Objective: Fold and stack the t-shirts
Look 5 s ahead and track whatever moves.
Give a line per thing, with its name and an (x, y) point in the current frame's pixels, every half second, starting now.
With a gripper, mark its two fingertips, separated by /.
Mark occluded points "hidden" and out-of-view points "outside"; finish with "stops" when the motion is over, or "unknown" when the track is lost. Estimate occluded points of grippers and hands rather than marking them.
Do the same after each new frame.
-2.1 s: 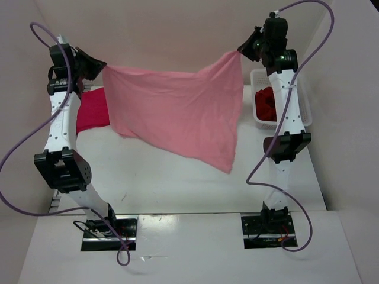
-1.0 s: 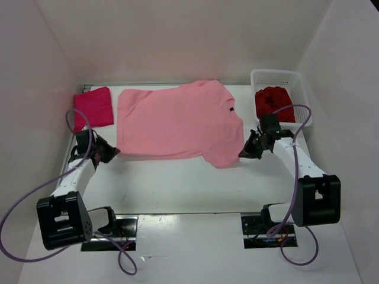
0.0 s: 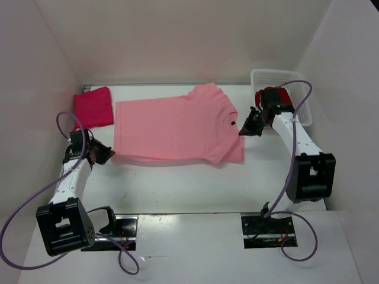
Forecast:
robot's left gripper: (113, 152)/(113, 152) (112, 142)/(112, 142) (115, 139)/(115, 139) (105, 136)/(113, 123) (115, 154)/(116, 151) (118, 156)/(118, 156) (117, 153)/(117, 153) (114, 155)/(114, 155) (110, 163)/(110, 163) stops
robot's right gripper: (240, 134)/(240, 134) (236, 115)/(236, 115) (233, 108)/(233, 108) (230, 103)/(232, 104) (237, 131)/(238, 131) (237, 142)/(244, 146) (239, 140)/(241, 141) (240, 142)/(240, 142) (244, 154)/(244, 154) (236, 146)/(240, 149) (237, 145)/(237, 145)

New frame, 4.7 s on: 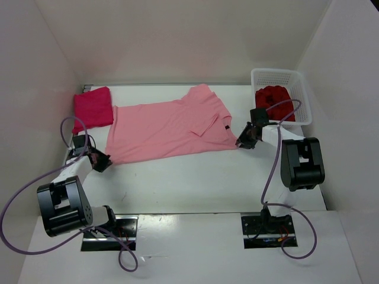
pink t-shirt: (174, 127) (174, 127) (174, 127) (174, 128) (177, 131) (182, 137) stops
robot's left gripper: (110, 163)/(110, 163) (112, 163)/(112, 163) (113, 163)/(113, 163) (114, 164)/(114, 164) (115, 165)/(115, 165) (111, 172)/(120, 159) (143, 146)/(143, 146) (155, 155)/(155, 155) (151, 162)/(151, 162) (156, 156)/(156, 156) (161, 163)/(161, 163)
robot's right gripper: (237, 144)/(239, 146) (237, 143)/(241, 147) (236, 145)/(242, 150) (236, 147)/(236, 147) (242, 160)/(242, 160) (241, 156)/(245, 160) (210, 148)/(215, 151) (206, 148)/(210, 150) (200, 135)/(202, 136) (196, 132)/(196, 132) (186, 159)/(186, 159)

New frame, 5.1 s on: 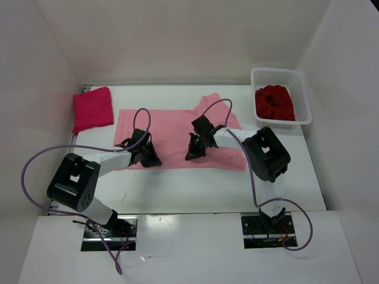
pink t-shirt: (182, 137) (184, 147) (185, 152) stops
robot's left gripper: (160, 164)/(160, 164) (153, 186)/(154, 186) (148, 147)/(150, 146) (137, 137)/(138, 136) (134, 138)/(135, 137) (127, 136)/(130, 134) (130, 126)/(133, 124) (121, 124)/(125, 121) (116, 133)/(122, 129) (116, 130)/(122, 126) (116, 128)/(122, 124)
robot's right gripper: (187, 159)/(187, 159) (193, 172)/(193, 172) (195, 126)/(195, 126) (195, 105)/(200, 106) (198, 111)/(198, 111) (202, 98)/(212, 102) (206, 94)/(214, 96) (200, 99)/(209, 102) (197, 99)/(202, 101) (193, 98)/(199, 101) (197, 96)/(203, 99)

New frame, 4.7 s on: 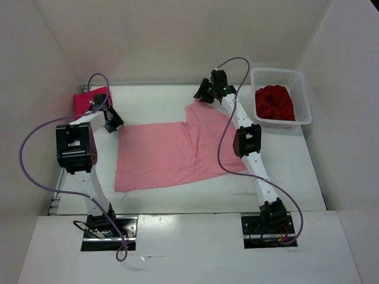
robot's right gripper: (194, 98)/(200, 100) (197, 96)/(204, 99) (198, 93)/(205, 96) (196, 98)/(199, 100) (198, 98)/(198, 98) (206, 89)/(210, 92) (198, 94)/(205, 99) (195, 98)/(198, 101) (198, 101)/(198, 101) (217, 96)/(217, 96) (230, 116)/(230, 116)

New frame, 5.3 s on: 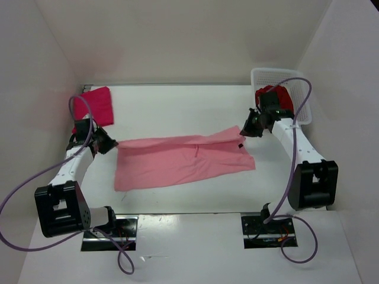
robot's left gripper: (117, 143)/(117, 143) (116, 155)/(116, 155) (120, 148)/(122, 145) (139, 154)/(142, 152) (138, 156)/(141, 154) (138, 156)/(141, 154) (137, 155)/(140, 153) (135, 153)/(136, 152) (137, 163)/(138, 162) (135, 144)/(136, 143) (153, 155)/(153, 155)
robot's right gripper: (241, 134)/(241, 134) (245, 153)/(245, 154) (232, 146)/(232, 146) (218, 141)/(226, 143) (217, 147)/(220, 147) (217, 153)/(217, 153) (206, 177)/(215, 177) (196, 153)/(196, 153) (213, 166)/(213, 166) (224, 137)/(224, 137) (231, 130)/(238, 133)

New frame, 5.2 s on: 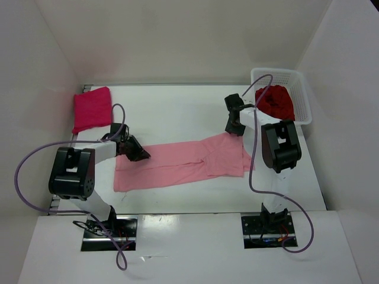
pink t-shirt: (185, 163) (184, 162) (184, 162) (184, 162) (176, 149) (168, 137) (168, 137) (171, 137) (183, 139) (192, 142) (192, 142)
robot's left gripper: (148, 156)/(149, 156) (136, 159)/(137, 158) (130, 144)/(131, 143) (146, 138)/(147, 137) (153, 140)/(154, 139) (153, 139)/(155, 137) (139, 145)/(142, 143) (139, 151)/(143, 149) (152, 156)/(155, 154) (159, 188)/(164, 187) (158, 191)/(165, 189)
robot's right gripper: (232, 133)/(238, 135) (236, 132)/(236, 132) (229, 123)/(237, 126) (224, 153)/(224, 153) (199, 114)/(199, 114) (196, 100)/(202, 102) (167, 167)/(177, 170) (163, 166)/(165, 167) (206, 165)/(208, 166) (213, 184)/(221, 189) (213, 196)/(218, 201)

